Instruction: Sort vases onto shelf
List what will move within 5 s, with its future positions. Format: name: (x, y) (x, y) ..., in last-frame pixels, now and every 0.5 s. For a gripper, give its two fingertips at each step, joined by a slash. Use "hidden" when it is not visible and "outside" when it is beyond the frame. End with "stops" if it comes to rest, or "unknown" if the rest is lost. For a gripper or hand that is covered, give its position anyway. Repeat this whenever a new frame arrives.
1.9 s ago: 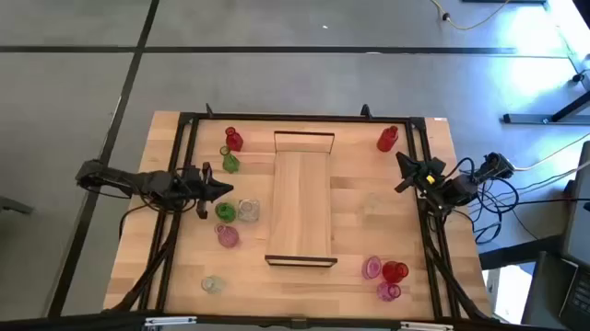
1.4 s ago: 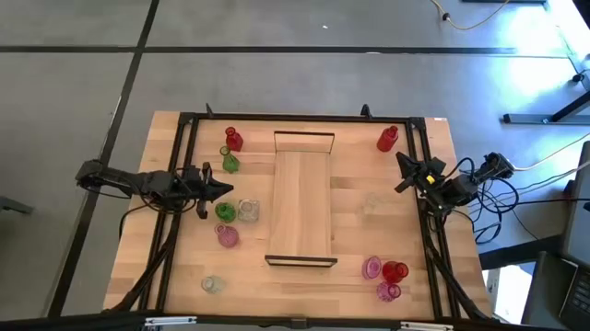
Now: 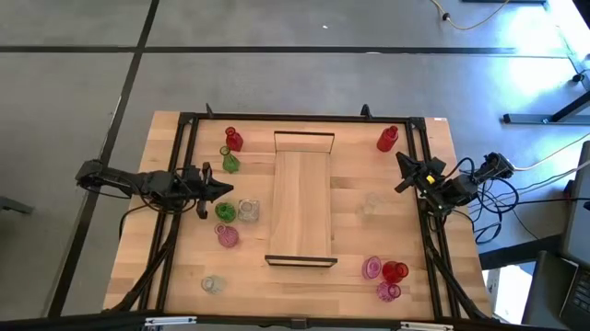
robot's left gripper: (234, 188)/(234, 188) (234, 188)/(234, 188) (208, 145)/(208, 145) (174, 125)/(174, 125) (145, 77)/(145, 77) (188, 88)/(188, 88) (201, 114)/(201, 114) (235, 155)/(235, 155) (241, 149)/(241, 149) (241, 146)/(241, 146) (242, 144)/(242, 144)
robot's right gripper: (397, 154)/(397, 154) (398, 153)/(398, 153) (413, 140)/(413, 140) (428, 127)/(428, 127) (431, 102)/(442, 100) (364, 133)/(375, 125) (364, 153)/(372, 146) (370, 179)/(379, 173) (376, 195)/(385, 189) (373, 200)/(382, 194) (373, 202)/(374, 201)

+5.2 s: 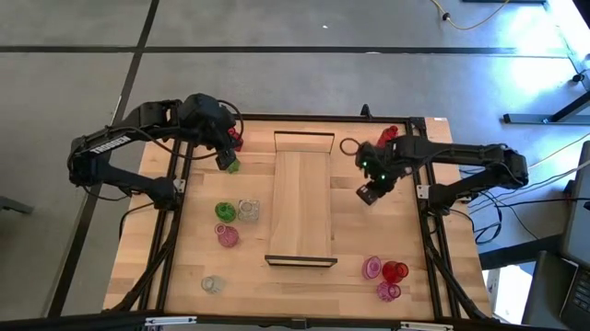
slim clear glass vase: (369, 200) (346, 181) (324, 161) stops
square clear glass vase: (249, 211) (249, 211) (249, 211) (249, 211) (249, 211) (249, 211) (249, 211) (249, 211) (250, 211) (254, 194) (270, 171)
robot's left gripper: (242, 144)/(242, 144) (242, 143)/(242, 143) (241, 146)/(241, 146) (241, 146)/(241, 146) (241, 146)/(241, 146) (238, 153)/(238, 153) (235, 192)/(235, 193) (243, 191)/(247, 200) (245, 196)/(249, 204) (252, 187)/(252, 188) (272, 164)/(272, 165)
robot's right gripper: (371, 197)/(371, 196) (345, 156)/(345, 156) (330, 153)/(330, 153) (325, 152)/(326, 151) (323, 150)/(325, 147) (323, 143)/(325, 140) (332, 116)/(335, 113) (355, 103)/(359, 100) (362, 100)/(365, 97) (363, 98)/(367, 94) (365, 96)/(368, 93)

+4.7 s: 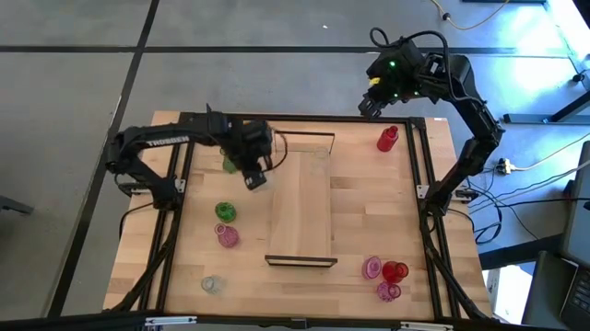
square clear glass vase: (260, 184) (277, 162) (287, 162) (286, 162) (285, 162) (285, 162) (286, 163) (293, 163) (298, 162) stops
robot's left gripper: (260, 174)/(261, 175) (274, 157)/(274, 157) (284, 158)/(284, 158) (283, 155)/(284, 156) (282, 147)/(284, 150) (266, 150)/(267, 152) (270, 166)/(270, 166) (282, 164)/(282, 164) (286, 161)/(286, 161) (284, 155)/(284, 155) (288, 153)/(288, 153)

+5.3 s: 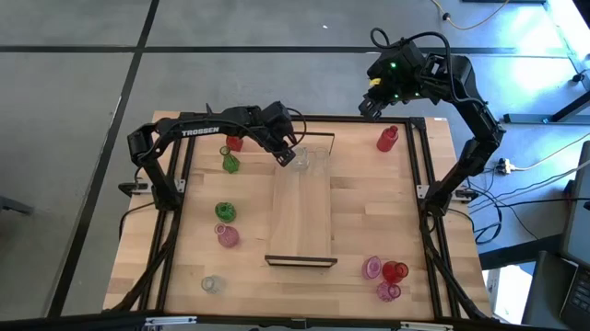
square clear glass vase: (298, 160) (303, 160) (298, 159) (295, 161) (292, 162) (283, 163) stops
robot's left gripper: (289, 153)/(289, 153) (293, 154)/(293, 154) (280, 152)/(280, 152) (283, 150)/(283, 150) (283, 151)/(283, 151) (261, 148)/(261, 148) (248, 167)/(248, 167) (259, 165)/(259, 165) (261, 159)/(261, 159) (261, 154)/(262, 155) (260, 155)/(265, 157)

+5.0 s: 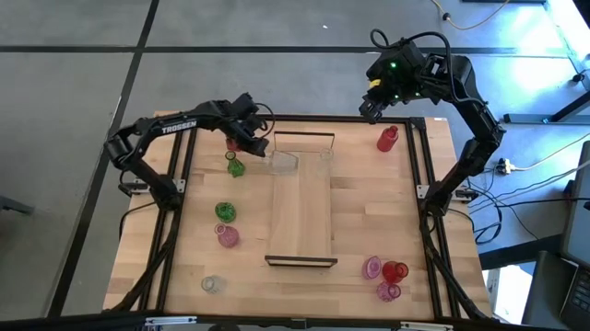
square clear glass vase: (281, 162) (281, 162) (283, 161) (285, 159) (285, 157) (285, 154) (283, 157) (284, 166) (289, 177) (290, 181) (291, 181)
robot's left gripper: (260, 155)/(265, 157) (262, 157)/(267, 159) (263, 159)/(267, 161) (267, 166)/(271, 167) (267, 163)/(269, 163) (268, 162)/(270, 162) (265, 161)/(266, 161) (268, 159)/(268, 160) (264, 153)/(264, 153) (280, 157)/(281, 158) (283, 155)/(288, 160)

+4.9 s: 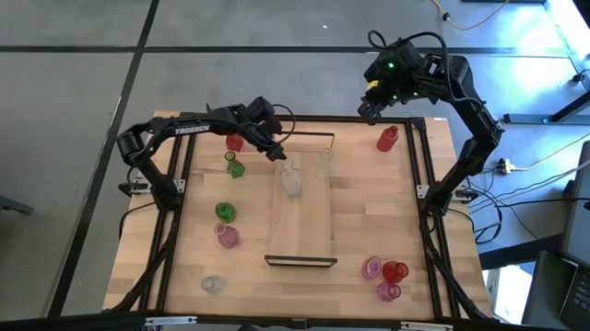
wooden shelf with black frame: (301, 201) (302, 202) (302, 204) (302, 208) (304, 212) stops
robot's left gripper: (282, 154)/(286, 159) (286, 161)/(290, 165) (284, 168)/(288, 170) (279, 172)/(285, 175) (273, 167)/(280, 171) (275, 172)/(280, 175) (270, 165)/(275, 168) (272, 176)/(277, 178) (274, 181)/(278, 183) (272, 184)/(277, 186) (277, 183)/(278, 184)

